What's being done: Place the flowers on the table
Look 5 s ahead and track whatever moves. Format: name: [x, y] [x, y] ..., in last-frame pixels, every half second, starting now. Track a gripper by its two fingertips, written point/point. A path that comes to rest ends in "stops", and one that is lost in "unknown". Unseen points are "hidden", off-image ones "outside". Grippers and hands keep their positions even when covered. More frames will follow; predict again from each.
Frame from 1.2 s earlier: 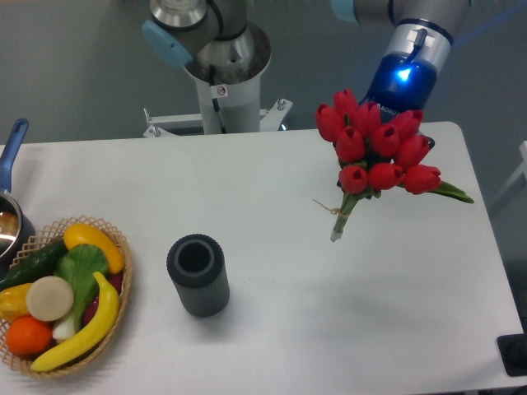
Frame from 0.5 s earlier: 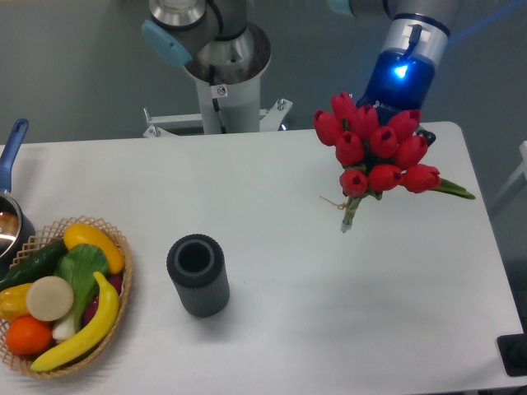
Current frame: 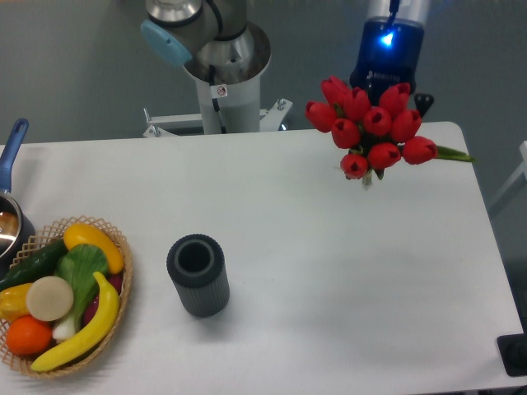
red tulip bouquet: [377, 133] [379, 140] [378, 184] [380, 217] [382, 237] [379, 251] [371, 264] [364, 275] [362, 274] stops
gripper: [380, 160]/[351, 155] [393, 144]/[366, 142] [394, 179]/[370, 174] [399, 206]/[377, 199] [401, 224]/[379, 216] [400, 242]/[380, 234] [394, 255]/[374, 247] [401, 263]/[366, 247] [422, 258]/[376, 241] [434, 225]/[383, 208] [444, 164]/[396, 143]

